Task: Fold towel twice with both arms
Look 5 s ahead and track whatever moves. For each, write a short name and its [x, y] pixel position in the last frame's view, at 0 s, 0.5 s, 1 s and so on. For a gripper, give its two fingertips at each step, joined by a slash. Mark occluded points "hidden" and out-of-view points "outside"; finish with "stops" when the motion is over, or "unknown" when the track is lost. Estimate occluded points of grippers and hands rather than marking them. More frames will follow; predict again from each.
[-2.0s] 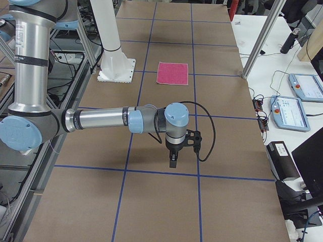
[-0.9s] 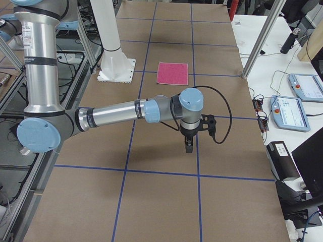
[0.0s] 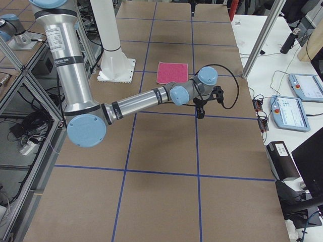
robot's left gripper: [193, 12]/[192, 15] [187, 29]/[190, 31] [172, 46]/[176, 48] [161, 55]/[165, 58] [161, 58]/[164, 61] [160, 60]/[163, 63] [159, 62]/[162, 65] stops
robot's right gripper: [195, 103]/[198, 117] [192, 86]/[192, 98] [184, 77]/[183, 89] [175, 74]/[173, 85] [172, 73]/[170, 84] [171, 72]/[170, 83] [172, 71]/[170, 82] [172, 70]/[171, 82] [172, 70]/[171, 82] [172, 70]/[170, 82] [168, 70]/[165, 80]

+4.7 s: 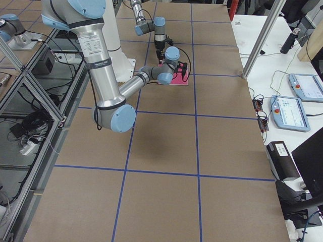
robot's right gripper: [171, 70]/[168, 81] [166, 70]/[163, 80] [163, 71]/[160, 81] [162, 74]/[159, 83] [162, 74]/[159, 83] [161, 75]/[158, 83] [161, 76]/[159, 83] [161, 77]/[159, 83] [161, 78]/[159, 83] [160, 81]/[159, 81] [162, 78]/[162, 78]

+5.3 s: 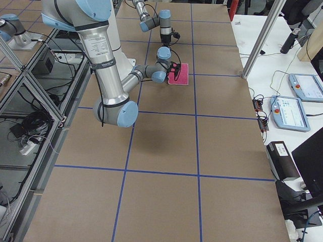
robot's left gripper: [167, 58]/[167, 58] [174, 59]/[174, 59] [178, 59]/[178, 59] [179, 59]/[179, 59] [179, 60]/[179, 60] [180, 61]/[180, 61] [180, 61]/[180, 61] [181, 61]/[181, 61] [181, 61]/[181, 61] [181, 59]/[183, 61] [180, 57]/[185, 61]
robot's right gripper: [166, 76]/[166, 76] [174, 74]/[174, 74] [178, 75]/[178, 75] [180, 77]/[180, 77] [181, 76]/[181, 76] [182, 75]/[182, 75] [182, 77]/[182, 77] [183, 78]/[183, 78] [183, 78]/[183, 78] [185, 76]/[184, 80] [190, 72]/[186, 82]

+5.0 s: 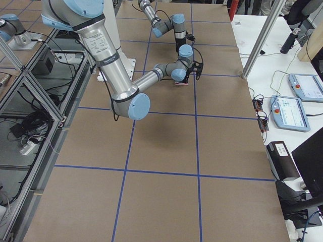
robot's left gripper: [180, 57]/[185, 61] [180, 60]/[185, 63] [179, 62]/[184, 66] [180, 64]/[185, 67] [181, 65]/[187, 69] [183, 67]/[189, 70] [187, 69]/[193, 72] [192, 66]/[198, 69] [200, 57]/[207, 59] [200, 47]/[207, 50] [197, 47]/[203, 50]
robot's right gripper: [190, 72]/[186, 82] [195, 74]/[192, 85] [199, 77]/[195, 88] [200, 81]/[197, 92] [201, 85]/[198, 96] [202, 85]/[198, 96] [202, 85]/[199, 97] [202, 83]/[198, 95] [202, 80]/[198, 92] [197, 76]/[194, 88] [189, 76]/[187, 87]

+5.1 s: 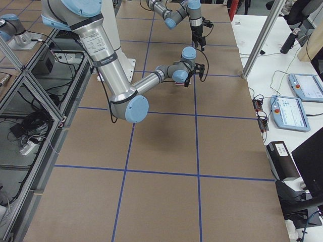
pink and grey towel: [182, 73] [182, 73] [182, 73] [182, 73] [181, 73] [181, 73] [180, 72] [174, 69] [169, 66] stops
robot's left gripper: [197, 47]/[203, 50] [196, 47]/[202, 50] [196, 47]/[202, 51] [197, 47]/[202, 50] [197, 47]/[203, 50] [197, 47]/[203, 50] [198, 46]/[204, 49] [200, 45]/[205, 48] [200, 44]/[205, 48] [200, 44]/[205, 48] [202, 42]/[207, 45]
robot's right gripper: [189, 75]/[187, 85] [185, 74]/[183, 83] [182, 74]/[179, 83] [179, 75]/[177, 84] [178, 76]/[176, 84] [178, 80]/[177, 82] [176, 78]/[176, 78] [165, 70]/[165, 70] [157, 61]/[157, 61] [158, 55]/[158, 56] [158, 49]/[158, 56]

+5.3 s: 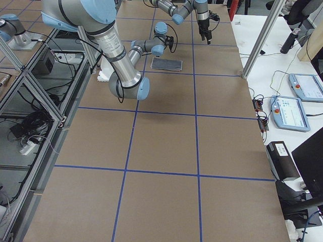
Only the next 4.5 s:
robot's left gripper: [203, 40]/[208, 43] [200, 39]/[204, 43] [187, 44]/[192, 46] [170, 46]/[175, 49] [159, 52]/[164, 55] [155, 55]/[159, 58] [153, 56]/[157, 59] [152, 57]/[156, 60] stops
robot's right gripper: [159, 45]/[158, 55] [172, 52]/[170, 63] [188, 65]/[187, 76] [194, 70]/[195, 81] stops

